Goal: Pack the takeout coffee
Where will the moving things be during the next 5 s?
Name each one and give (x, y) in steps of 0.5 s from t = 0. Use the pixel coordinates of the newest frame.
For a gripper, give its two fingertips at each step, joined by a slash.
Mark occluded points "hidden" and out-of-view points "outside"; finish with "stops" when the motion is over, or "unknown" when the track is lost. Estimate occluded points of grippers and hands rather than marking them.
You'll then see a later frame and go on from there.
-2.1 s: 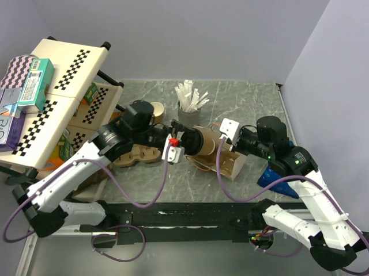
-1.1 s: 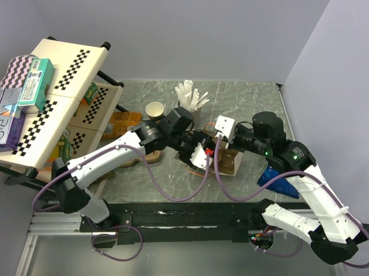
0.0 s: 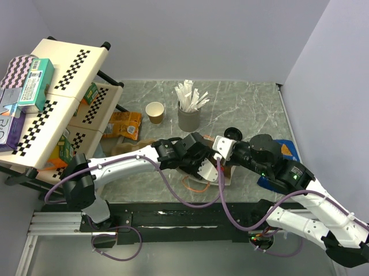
paper bag with orange handles: (208, 162) (208, 163) (208, 164) (208, 165) (209, 163) (211, 158) (216, 153) (220, 150) (224, 148) (227, 145) (233, 140)
robot's left gripper: (202, 150)/(195, 164) (203, 147)/(198, 162) (202, 148)/(198, 163) (203, 146)/(200, 161) (203, 144)/(200, 159) (206, 141)/(204, 155) (209, 137)/(207, 152) (214, 135)/(212, 149) (214, 135)/(213, 149) (217, 132)/(216, 147) (223, 132)/(222, 146)
robot's right gripper: (221, 144)/(221, 144) (219, 145)/(219, 145) (220, 151)/(220, 151) (219, 152)/(219, 152) (219, 150)/(219, 150) (222, 147)/(222, 147) (227, 144)/(227, 144) (231, 141)/(231, 141) (230, 140)/(243, 127) (235, 141)/(250, 125) (246, 133)/(263, 122)

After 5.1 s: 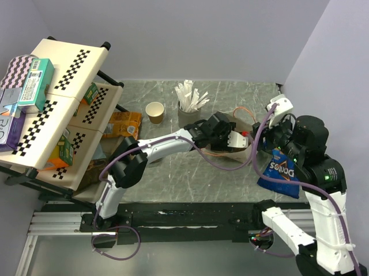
paper bag with orange handles: (234, 139) (238, 139) (238, 138) (239, 138) (238, 138) (232, 144) (225, 150) (225, 151) (228, 151) stops
robot's left gripper: (225, 131)/(224, 145) (227, 130)/(225, 145) (226, 130)/(225, 144) (226, 130)/(225, 145) (226, 130)/(225, 145) (219, 133)/(218, 147) (209, 143)/(209, 158) (215, 145)/(214, 160) (219, 145)/(218, 160) stops
robot's right gripper: (250, 130)/(268, 122) (252, 126)/(268, 120) (245, 130)/(258, 122) (247, 128)/(251, 126) (246, 128)/(246, 128) (237, 131)/(237, 131) (229, 137)/(229, 137) (229, 140)/(235, 135) (229, 141)/(240, 131) (230, 140)/(241, 129) (229, 136)/(242, 122)

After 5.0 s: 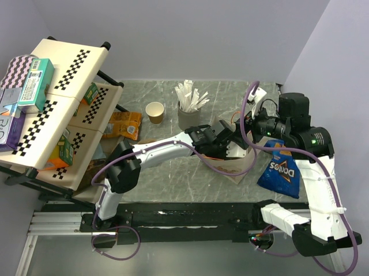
paper bag with orange handles: (229, 151) (228, 152) (226, 159) (225, 161) stops
robot's left gripper: (219, 145)/(218, 160) (218, 145)/(217, 164) (218, 148)/(216, 168) (219, 149)/(218, 169) (222, 145)/(222, 165) (226, 138)/(227, 159) (221, 125)/(225, 145) (204, 108)/(210, 128) (208, 111)/(212, 128) (212, 118)/(214, 133) (204, 97)/(210, 116)
robot's right gripper: (229, 136)/(242, 122) (229, 134)/(243, 120) (230, 131)/(245, 117) (232, 133)/(246, 120) (231, 129)/(246, 116) (230, 115)/(245, 100) (225, 98)/(239, 84) (219, 92)/(234, 78) (214, 84)/(230, 71) (212, 79)/(228, 67) (205, 77)/(221, 62)

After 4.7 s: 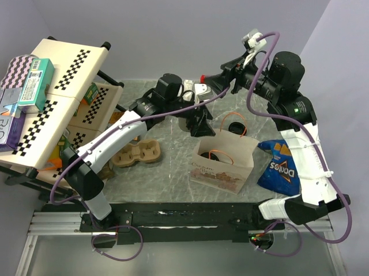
robot's left gripper: (210, 115)/(214, 130) (202, 96)/(208, 113) (190, 86)/(197, 104) (187, 84)/(187, 84) (185, 80)/(185, 80) (179, 76)/(179, 76) (167, 78)/(167, 79) (167, 70)/(179, 84) (174, 85)/(183, 92) (176, 95)/(182, 99) (180, 96)/(182, 98)
robot's right gripper: (209, 78)/(225, 65) (204, 77)/(219, 62) (204, 85)/(217, 69) (206, 103)/(219, 88) (204, 111)/(212, 96) (205, 103)/(220, 91) (207, 89)/(221, 78) (232, 82)/(252, 74) (235, 90)/(255, 81) (234, 91)/(254, 83) (234, 92)/(254, 84)

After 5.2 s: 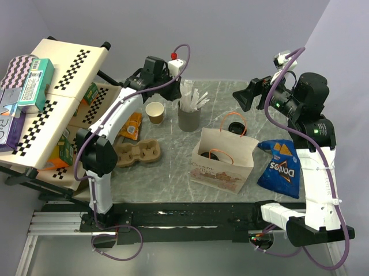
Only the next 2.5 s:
white wrapped straw: (183, 103) (182, 97) (188, 101) (199, 126) (221, 143) (218, 158)
robot's left gripper: (181, 96)/(181, 97) (176, 83)/(176, 83) (166, 74)/(166, 74) (177, 108)/(177, 108) (216, 122)/(216, 122) (225, 114)/(226, 131)
robot's right gripper: (234, 92)/(254, 84) (235, 92)/(255, 84) (238, 90)/(259, 82) (240, 89)/(261, 82) (241, 90)/(262, 83) (242, 94)/(264, 87)

